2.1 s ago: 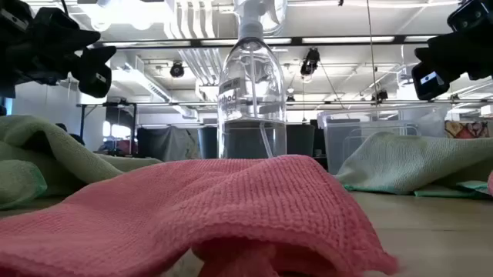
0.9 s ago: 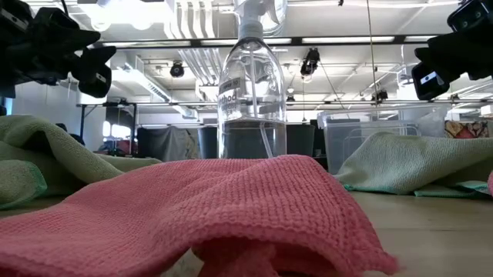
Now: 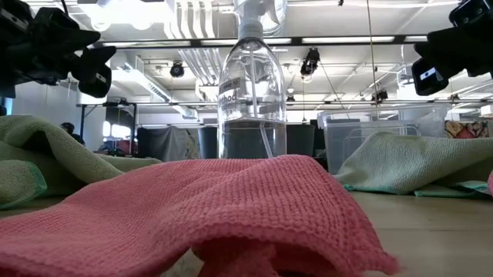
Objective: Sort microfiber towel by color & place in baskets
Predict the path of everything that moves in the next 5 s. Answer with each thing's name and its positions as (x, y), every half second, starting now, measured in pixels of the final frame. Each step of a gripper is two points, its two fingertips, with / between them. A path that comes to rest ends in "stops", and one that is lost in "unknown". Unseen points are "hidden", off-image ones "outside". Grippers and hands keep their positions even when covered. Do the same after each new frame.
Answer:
robot's left gripper: (114, 50)/(102, 40) (114, 50)/(102, 40) (114, 50)/(102, 40) (124, 57)/(115, 47) (123, 24)/(116, 14) outside outside outside outside outside (126, 29)/(123, 18)
robot's right gripper: (429, 52)/(419, 58) (428, 51)/(419, 60) (405, 62)/(402, 72) (399, 65)/(397, 74) (392, 70)/(392, 79) (389, 58)/(388, 67) (400, 3)/(396, 13) outside outside outside outside

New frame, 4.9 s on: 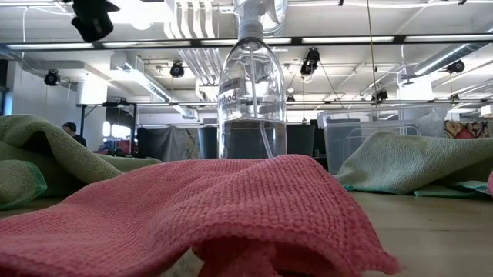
robot's left gripper: (122, 14)/outside (101, 72)/(101, 69) (105, 93)/(105, 92) (108, 113)/(107, 114) (107, 122)/(106, 123) (113, 139)/(113, 142) (117, 151)/(117, 154) (117, 168)/(116, 173) (117, 173)/(116, 178) (128, 180)/(127, 185) (129, 180)/(128, 183)
robot's right gripper: outside outside outside outside outside outside outside outside outside outside outside/(415, 7)

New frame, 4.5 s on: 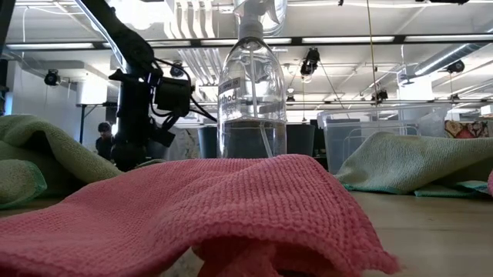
green microfiber towel: (123, 172) (124, 168) (125, 165) (154, 145) (199, 104) (235, 88) (252, 74) (256, 76) (258, 87) (264, 98) (276, 130)
robot's left gripper: (128, 180)/(127, 185) (129, 180)/(128, 183) (122, 177)/(122, 177) (166, 112)/(166, 112) (203, 35)/(203, 35) (235, 24)/(235, 24) (252, 24)/(252, 24) (256, 15)/(256, 15) (246, 28)/(246, 28) (245, 28)/(247, 28) (240, 34)/(242, 34)
robot's right gripper: outside outside/(415, 7) (413, 0)/(414, 8) (404, 6)/(404, 12) (402, 7)/(401, 13) stops

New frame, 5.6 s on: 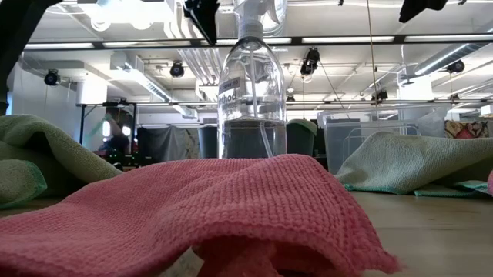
green microfiber towel: (42, 158) (42, 158) (42, 158) (42, 158) (42, 161) (42, 165) (44, 171) (46, 175) (45, 166) (53, 159) (75, 145)
robot's left gripper: (211, 43)/(212, 42) (170, 28)/(171, 26) (132, 64)/(134, 61) (90, 88)/(90, 82) (47, 96)/(45, 88) (23, 131)/(17, 122) (30, 161)/(14, 155) (42, 191)/(23, 194) (76, 180)/(68, 183) (87, 168)/(87, 168) (114, 122)/(114, 122)

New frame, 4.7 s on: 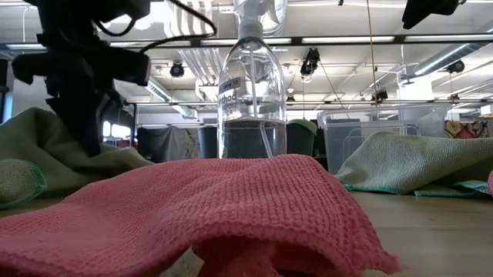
green microfiber towel: (57, 156) (87, 138) (128, 122) (172, 107) (216, 92) (243, 102) (267, 118) (271, 122) stops
robot's left gripper: (97, 154)/(97, 154) (134, 89)/(134, 89) (179, 5)/(179, 5) outside (228, 20)/(228, 20) (259, 50)/(260, 50) (252, 38)/(257, 38) (245, 26)/(249, 25) (255, 5)/(260, 2) outside outside
robot's right gripper: (406, 23)/(407, 28) (406, 23)/(407, 28) (407, 23)/(406, 28) (407, 24)/(406, 28) (408, 23)/(406, 28) (408, 23)/(406, 28) (408, 23)/(406, 28) (405, 24)/(403, 28) (402, 25)/(400, 28) (403, 25)/(399, 28) (400, 23)/(396, 26)

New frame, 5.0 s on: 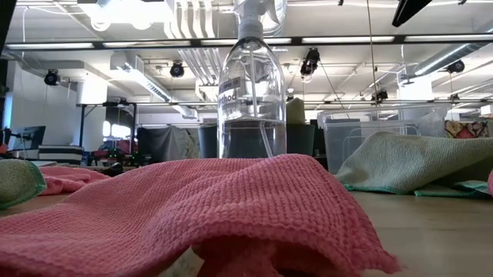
robot's left gripper: outside outside (181, 8)/(176, 0) (154, 41)/(152, 33) (115, 80)/(112, 74) (81, 96)/(75, 91) (64, 101)/(61, 94) (58, 111)/(59, 104) (56, 126)/(61, 122) (56, 147)/(62, 146) (53, 161)/(58, 162)
robot's right gripper: (400, 23)/(396, 26) (396, 21)/(395, 25) (390, 24)/(391, 29) (384, 36)/(383, 39) (374, 34)/(375, 37) (373, 34)/(376, 37) (372, 34)/(375, 37) (373, 34)/(376, 38) (375, 35)/(377, 38) (386, 41)/(387, 43) (388, 42)/(388, 43)

